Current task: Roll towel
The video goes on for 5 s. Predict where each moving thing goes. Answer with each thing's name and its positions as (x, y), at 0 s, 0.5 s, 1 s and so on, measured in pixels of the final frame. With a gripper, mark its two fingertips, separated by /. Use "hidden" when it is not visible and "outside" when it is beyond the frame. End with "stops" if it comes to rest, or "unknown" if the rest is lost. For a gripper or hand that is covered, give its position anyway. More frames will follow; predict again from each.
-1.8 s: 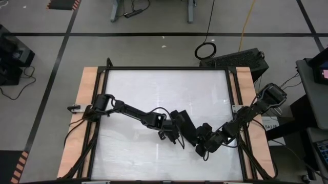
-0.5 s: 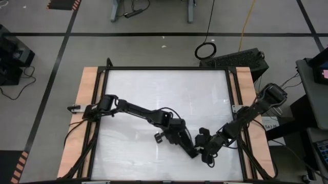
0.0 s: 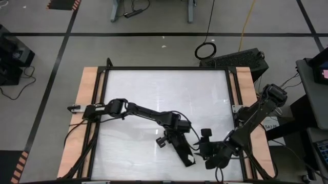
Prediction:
black towel with white tag: (180, 147) (179, 144) (179, 141) (178, 137) (179, 135) (179, 133) (178, 133) (184, 133) (189, 134) (189, 136) (189, 140)
robot's left gripper: (173, 144)/(172, 144) (173, 143)/(173, 143) (169, 139)/(169, 139) (169, 140)/(168, 140) (174, 135)/(173, 135) (172, 136)/(172, 137) (168, 136)/(168, 136) (176, 128)/(173, 133) (173, 131)/(168, 137) (171, 127)/(167, 132) (173, 131)/(170, 134)
robot's right gripper: (195, 153)/(194, 146) (193, 166)/(192, 160) (192, 151)/(192, 151) (201, 131)/(201, 130) (195, 150)/(194, 144) (188, 138)/(188, 133) (190, 140)/(190, 140) (197, 141)/(197, 141) (198, 143)/(198, 143) stops

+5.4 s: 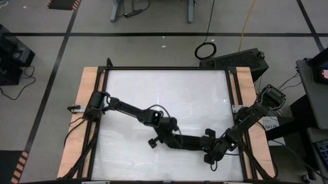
robot's left gripper: (169, 145)/(169, 145) (167, 146)/(166, 146) (171, 144)/(170, 144) (172, 144)/(172, 144) (171, 145)/(171, 145) (173, 140)/(169, 145) (179, 141)/(175, 147) (183, 145)/(178, 150) (186, 135)/(182, 141) (185, 137)/(181, 142) (184, 133)/(180, 139)
robot's right gripper: (199, 149)/(199, 149) (203, 151)/(203, 148) (200, 154)/(198, 149) (195, 149)/(195, 142) (195, 149)/(195, 149) (197, 149)/(197, 149) (197, 146)/(197, 146) (195, 145)/(195, 145) (194, 143)/(194, 143) (195, 142)/(195, 141) (196, 140)/(194, 134)

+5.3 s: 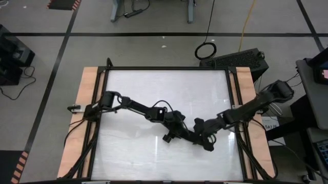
black towel with white tag: (189, 136) (189, 134) (188, 131) (188, 129) (185, 122) (181, 117) (177, 113) stops
robot's left gripper: (183, 131)/(179, 137) (182, 131)/(178, 136) (176, 121)/(172, 127) (182, 120)/(178, 126) (177, 107)/(175, 113) (172, 103)/(170, 109) (171, 102)/(169, 108) (172, 97)/(170, 104) (157, 93)/(155, 101) (142, 104)/(142, 111) (136, 106)/(137, 113)
robot's right gripper: (193, 144)/(191, 139) (194, 141)/(194, 139) (192, 139)/(192, 137) (189, 134)/(189, 132) (186, 129)/(186, 127) (186, 131)/(186, 127) (187, 131)/(187, 127) (190, 126)/(190, 121) (204, 124)/(203, 119) (213, 121)/(211, 116) (210, 123)/(208, 119)

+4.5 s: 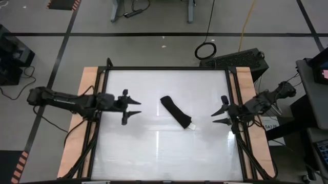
robot's left gripper: (142, 104)/(142, 111) (136, 106)/(137, 113) stops

